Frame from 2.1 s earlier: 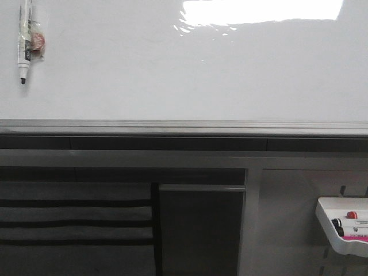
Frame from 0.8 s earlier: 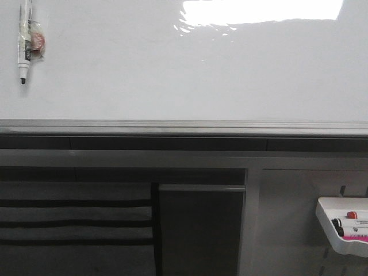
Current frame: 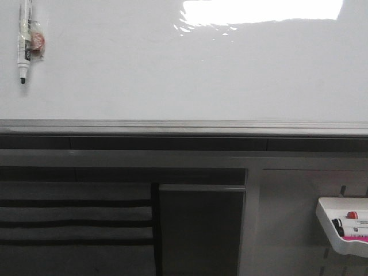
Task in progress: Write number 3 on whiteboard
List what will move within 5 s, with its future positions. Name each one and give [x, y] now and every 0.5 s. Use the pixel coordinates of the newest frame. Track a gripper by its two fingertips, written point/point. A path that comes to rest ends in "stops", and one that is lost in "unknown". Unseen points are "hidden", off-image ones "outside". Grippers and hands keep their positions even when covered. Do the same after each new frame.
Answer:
black whiteboard marker with taped red magnet: [27, 40] [27, 40] [27, 40] [27, 40] [27, 40] [27, 40] [24, 38] [23, 35] [69, 59] [78, 67] [79, 66]
left gripper: outside outside outside outside outside [35, 71]/[7, 68] [32, 73]/[15, 67] [10, 79]/[2, 59] [24, 121]/[14, 83] [38, 126]/[30, 86] [41, 124]/[33, 85]
right gripper: outside outside outside outside [329, 41]/[358, 43] [276, 25]/[316, 30] [286, 21]/[326, 25] [315, 12]/[349, 15] [252, 65]/[276, 60] [99, 51]/[133, 39] [96, 51]/[124, 40]

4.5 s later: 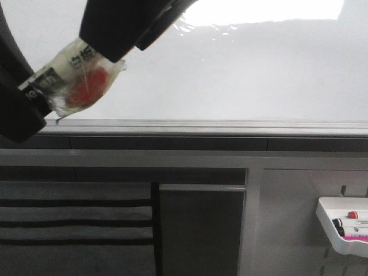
black whiteboard marker with taped red magnet: [78, 67] [79, 66] [82, 65] [126, 51] [267, 11] [254, 16] [241, 22] [240, 37] [245, 57] [204, 39] [253, 12]
left gripper: [38, 126]/[30, 86] [41, 124]/[33, 85] [44, 118]/[40, 79] [44, 98]/[59, 63] outside outside outside outside outside outside outside
right gripper: [99, 51]/[133, 39] [96, 51]/[124, 40] [95, 50]/[119, 40] [103, 46]/[127, 37] outside outside outside [244, 31]/[259, 30] [244, 60]/[261, 57] [204, 45]/[221, 41] [269, 21]/[284, 7]

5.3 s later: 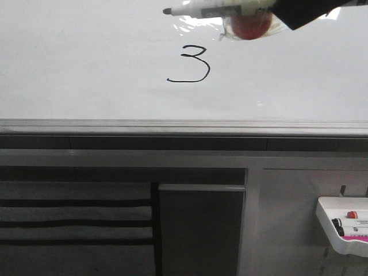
black whiteboard marker with taped red magnet: [259, 11] [209, 33] [205, 22] hidden [220, 39] [213, 31] [207, 24] [93, 20] [27, 19] [33, 25] [37, 32]
left gripper: outside [91, 33]/[103, 10] [176, 98]/[175, 57] [178, 106]/[178, 67] [177, 92]/[175, 54] [174, 84]/[173, 50] [171, 75]/[170, 46] [85, 58]/[75, 45] [36, 50]/[20, 47] [39, 53]/[24, 52] outside
right gripper: [284, 21]/[299, 3] [228, 46]/[235, 21] [224, 36]/[231, 10] outside [244, 41]/[243, 13] [241, 37]/[242, 9] [237, 34]/[241, 5] outside outside outside outside

